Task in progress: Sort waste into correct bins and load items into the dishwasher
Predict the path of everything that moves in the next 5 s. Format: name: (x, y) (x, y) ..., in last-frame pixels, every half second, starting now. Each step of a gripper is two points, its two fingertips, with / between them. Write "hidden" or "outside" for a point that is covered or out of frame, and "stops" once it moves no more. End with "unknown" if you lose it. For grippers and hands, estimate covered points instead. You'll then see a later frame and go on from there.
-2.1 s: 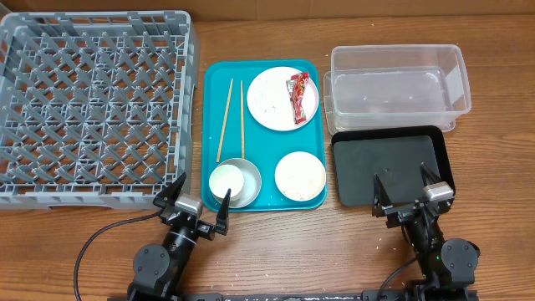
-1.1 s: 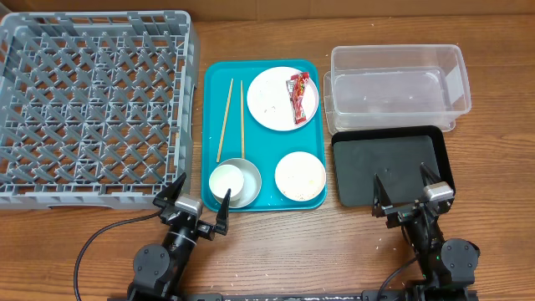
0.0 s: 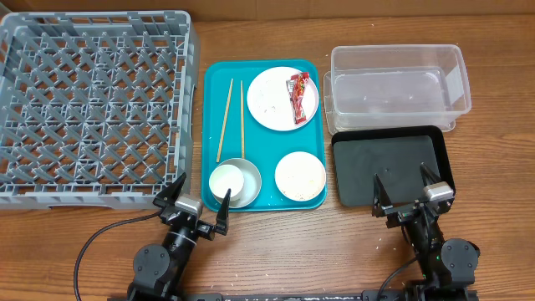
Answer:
crumpled white napkin: (268, 97) (268, 97) (268, 97) (268, 97) (268, 97) (268, 97) (268, 97) (283, 69) (329, 81) hidden hidden
robot's left gripper: (186, 175)/(228, 189) (187, 173)/(229, 186) (169, 165)/(216, 176) (173, 153)/(223, 154) (139, 140)/(192, 131) (142, 165)/(194, 154) (147, 159)/(198, 148) (151, 171)/(198, 160) (103, 201)/(164, 194) (101, 208)/(162, 201) (101, 208)/(162, 202)
robot's right gripper: (376, 175)/(420, 165) (361, 185)/(402, 166) (369, 172)/(407, 154) (362, 119)/(396, 110) (274, 127)/(309, 115) (258, 104)/(286, 93) (264, 113)/(268, 111) (280, 77)/(280, 77) (354, 76)/(354, 76) (314, 86)/(337, 85) (285, 103)/(311, 96)

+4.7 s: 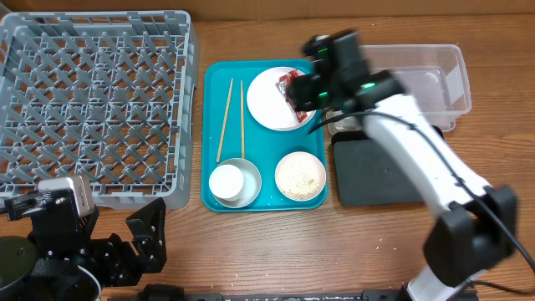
red wrapper: (292, 95) (290, 95) (313, 94) (350, 94) hidden (365, 94) (365, 94) hidden hidden (365, 94) (365, 94)
white cup: (227, 181) (227, 181) (227, 181) (227, 181) (227, 181) (227, 181) (227, 181) (249, 157) (276, 126) (289, 119) (280, 134)
robot's left gripper: (101, 208)/(162, 202) (101, 208)/(162, 202) (101, 209)/(162, 202) (100, 209)/(162, 201) (99, 209)/(160, 201) (101, 214)/(163, 207) (100, 218)/(161, 210) (93, 217)/(155, 206) (141, 179)/(192, 166) (235, 136)/(256, 140) (259, 133)/(259, 143)
robot's right gripper: (287, 93)/(311, 87) (294, 105)/(306, 102) (298, 104)/(298, 104) (365, 81)/(373, 82) (319, 96)/(354, 98) (258, 165)/(300, 158) (240, 180)/(260, 177) (246, 177)/(247, 177) (282, 135)/(282, 135) (318, 114)/(318, 114) (301, 123)/(301, 123)

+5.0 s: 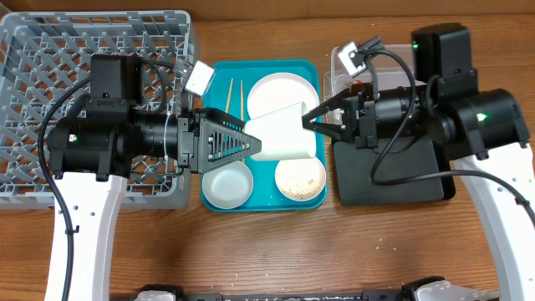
white cup: (280, 134) (272, 141) (206, 148) (148, 158) (124, 173) (127, 177) stops
small pinkish-white bowl: (300, 176) (300, 176) (300, 176) (300, 176) (300, 176) (300, 176) (300, 176) (300, 176) (301, 174) (303, 170) (308, 162)
rice grains: (300, 179) (300, 179) (300, 179) (300, 179) (300, 179) (300, 179) hidden hidden (303, 176) (303, 174) (309, 166)
robot's left gripper: (259, 133)/(259, 143) (267, 143)/(265, 151) (242, 146)/(255, 147) (117, 176)/(142, 158) (113, 177)/(135, 161) (103, 170)/(135, 143) (96, 140)/(150, 122) (90, 152)/(147, 136) (92, 147)/(148, 130) (95, 143)/(150, 125) (97, 140)/(150, 122)
robot's right gripper: (301, 123)/(301, 123) (292, 126)/(292, 126) (302, 125)/(322, 107) (327, 143)/(362, 139) (329, 148)/(366, 144) (330, 150)/(366, 148) (294, 173)/(323, 168) (279, 192)/(299, 188) (277, 191)/(299, 185) (276, 180)/(289, 177) (281, 172)/(282, 172)

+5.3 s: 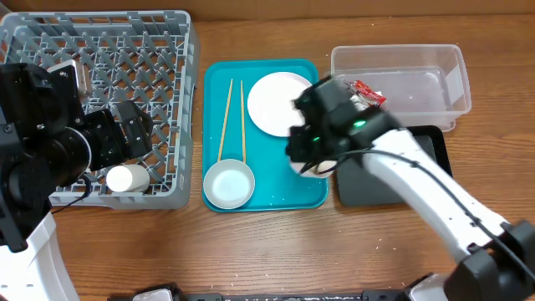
small pinkish-white bowl: (314, 154) (371, 145) (399, 138) (396, 143) (378, 146) (342, 150) (295, 164) stops
rice grains: (315, 158) (381, 159) (404, 172) (405, 173) (405, 172) (405, 170) stops
robot's right gripper: (292, 151)/(292, 151) (359, 133)/(359, 133) (400, 126)/(400, 126) (397, 131)/(397, 131) (384, 137)/(384, 137) (305, 163)/(305, 163) (273, 172)/(282, 168) (264, 159)/(289, 148) (289, 177)/(334, 151) (384, 161)/(444, 147) (425, 157)/(475, 168)

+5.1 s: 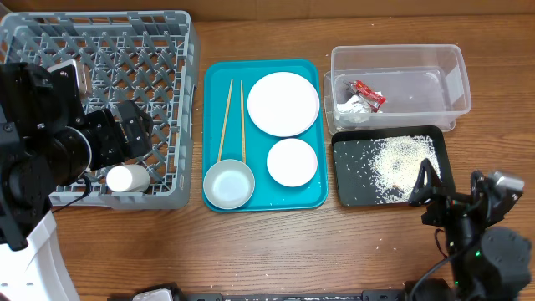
wooden chopstick: (225, 120) (225, 120) (225, 120) (225, 120) (225, 120) (225, 120) (225, 120) (220, 117) (203, 110) (157, 96) (170, 113)
robot's left gripper: (97, 140)/(151, 122) (97, 140)/(151, 122) (97, 140)/(151, 122) (97, 139)/(150, 122) (139, 114)/(186, 99) (212, 111)/(241, 111) (220, 127)/(236, 127) (224, 130)/(225, 130) (205, 107)/(205, 107) (157, 102)/(157, 102) (161, 106)/(174, 105)
robot's right gripper: (424, 162)/(472, 172) (411, 166)/(454, 175) (407, 164)/(448, 172) stops

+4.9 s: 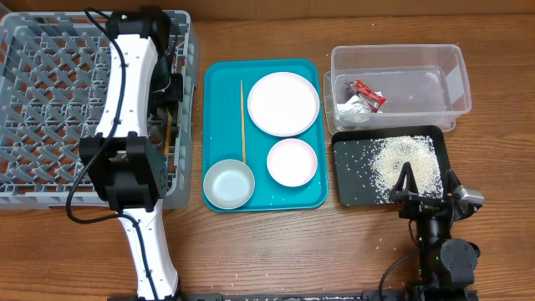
wooden chopstick: (242, 122) (242, 122) (242, 122) (238, 123) (221, 114) (200, 101) (185, 107) (170, 114) stops
grey bowl: (228, 184) (228, 184) (228, 184) (224, 186) (222, 178) (230, 162) (231, 164) stops
robot's left gripper: (158, 113)/(172, 112) (211, 91)/(226, 91) (235, 125)/(248, 125) (241, 137)/(242, 137) (219, 107)/(220, 107) (182, 108)/(182, 108) (168, 120)/(169, 120) (132, 95)/(182, 94) (221, 136)/(265, 144) (261, 144)/(285, 148) (273, 160)/(274, 160)

